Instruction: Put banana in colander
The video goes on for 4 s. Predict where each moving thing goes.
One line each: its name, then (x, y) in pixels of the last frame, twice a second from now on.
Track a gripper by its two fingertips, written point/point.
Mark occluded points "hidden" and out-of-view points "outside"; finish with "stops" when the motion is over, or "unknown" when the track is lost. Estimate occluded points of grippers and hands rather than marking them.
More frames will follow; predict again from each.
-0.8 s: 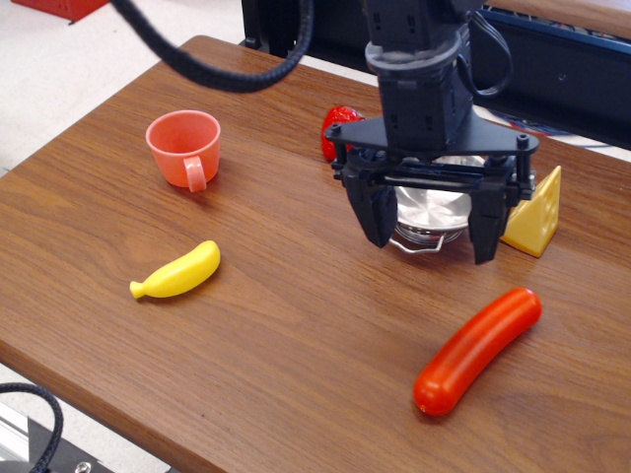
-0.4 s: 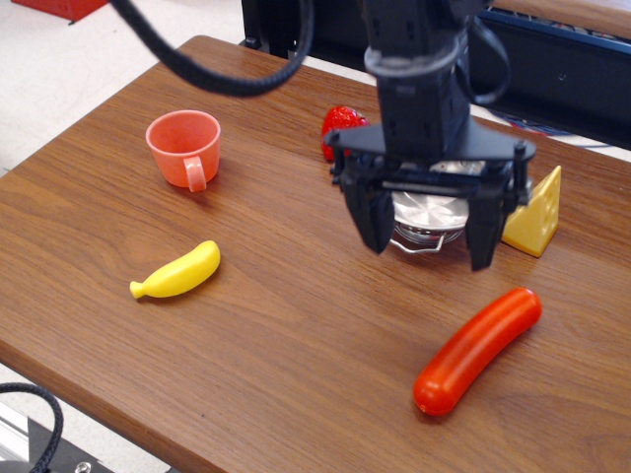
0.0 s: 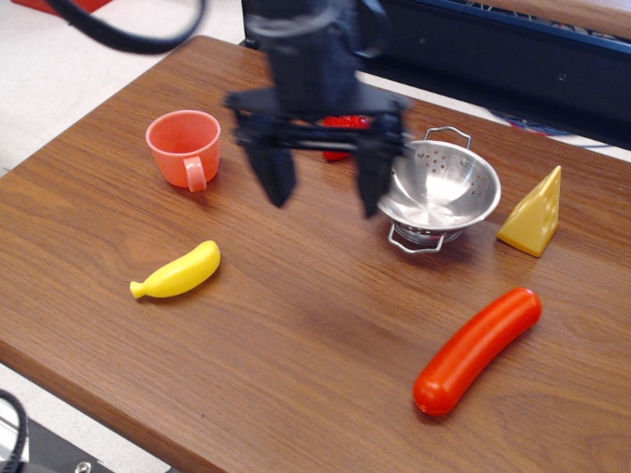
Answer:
yellow toy banana: (180, 273) (181, 273) (184, 276) (187, 278) (198, 286) (265, 217) (369, 179) (426, 150) (438, 184)
black robot gripper: (279, 206)/(371, 216) (199, 210)/(270, 233) (191, 235)/(252, 262) (183, 260)/(234, 291) (191, 284)/(221, 304) (261, 212)/(299, 224) (359, 177)/(403, 182) (411, 153)/(457, 154) (410, 157)/(483, 154)

